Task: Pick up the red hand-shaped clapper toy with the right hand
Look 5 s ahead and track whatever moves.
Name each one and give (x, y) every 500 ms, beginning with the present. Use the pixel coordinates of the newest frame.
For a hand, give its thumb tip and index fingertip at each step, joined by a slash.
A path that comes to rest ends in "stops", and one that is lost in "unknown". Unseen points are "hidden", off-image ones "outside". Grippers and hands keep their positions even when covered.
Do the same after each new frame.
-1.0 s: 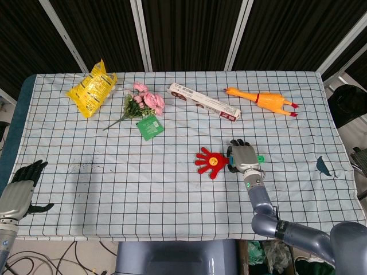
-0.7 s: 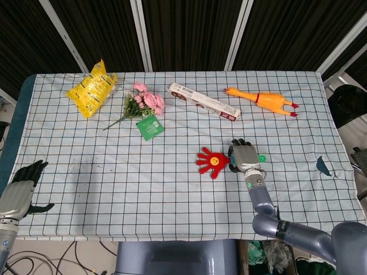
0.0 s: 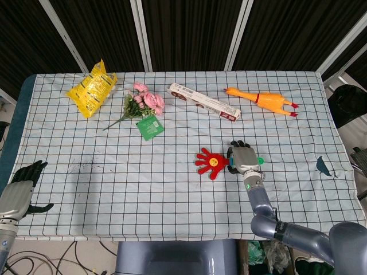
red hand-shaped clapper toy: (225, 162) (224, 162) (222, 160) (221, 154) (215, 143) (218, 135) (221, 148) (222, 135) (224, 126) (223, 137) (223, 126)
right robot hand: (229, 164)/(228, 158) (229, 164)/(228, 158) (225, 162)/(224, 155) (225, 157)/(224, 150) (219, 147)/(219, 140) (221, 143)/(223, 134) (226, 154)/(227, 145) (226, 142)/(227, 132) (228, 135)/(230, 124) (227, 145)/(228, 134) (226, 136)/(228, 124)

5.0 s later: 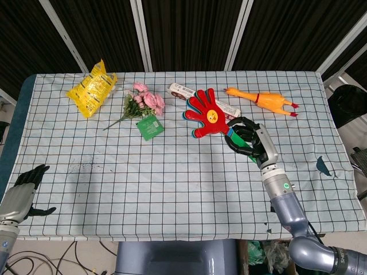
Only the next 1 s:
red hand-shaped clapper toy: (223, 126) (222, 156) (231, 166)
right robot hand: (226, 136)/(228, 124) (227, 162)/(227, 152) (233, 169)/(233, 160)

